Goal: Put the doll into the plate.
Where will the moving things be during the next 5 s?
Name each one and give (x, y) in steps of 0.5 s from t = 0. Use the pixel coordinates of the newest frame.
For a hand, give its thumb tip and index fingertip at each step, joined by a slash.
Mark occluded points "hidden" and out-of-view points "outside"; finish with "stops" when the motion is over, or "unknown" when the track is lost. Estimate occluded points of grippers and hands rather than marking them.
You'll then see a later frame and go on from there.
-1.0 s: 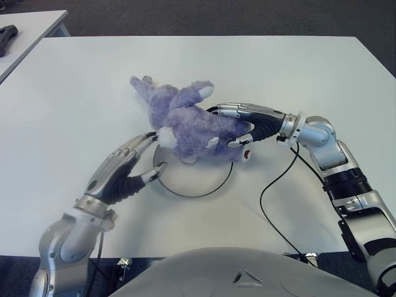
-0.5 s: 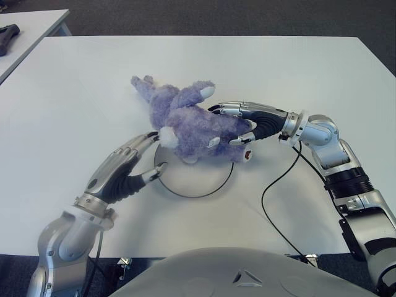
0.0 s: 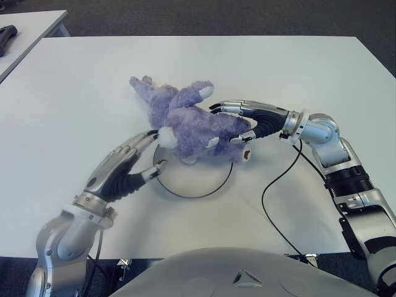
left robot hand: (166, 161)/(157, 131) (159, 160)/(148, 129) (143, 157)/(127, 124) (126, 153)/(105, 117) (122, 138)/(97, 106) (135, 117)/(109, 84) (135, 99)/(110, 68) (137, 88)/(116, 64) (138, 90)/(119, 68) (136, 89)/(118, 70) (128, 83)/(110, 67)
right robot hand: (231, 141)/(210, 108) (235, 132)/(213, 97) (239, 122)/(219, 84) (241, 117)/(222, 77) (245, 113)/(224, 67) (235, 104)/(223, 69) (219, 104)/(210, 71) (214, 100)/(210, 69) (214, 96)/(214, 68) (216, 93)/(218, 69) (218, 91)/(223, 72)

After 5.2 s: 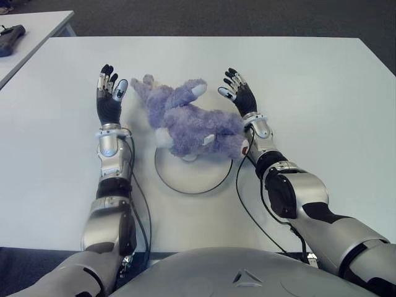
left robot hand: (125, 80)/(107, 66) (119, 79)/(104, 72) (120, 82)/(107, 78) (126, 82)/(112, 78) (132, 84)/(115, 78) (138, 87)/(119, 77) (141, 90)/(119, 77) (144, 93)/(119, 77) stops
right robot hand: (218, 90)/(225, 73) (222, 87)/(230, 77) (220, 87)/(228, 80) (220, 87)/(230, 80) (218, 89)/(231, 80) (216, 92)/(231, 80) stops

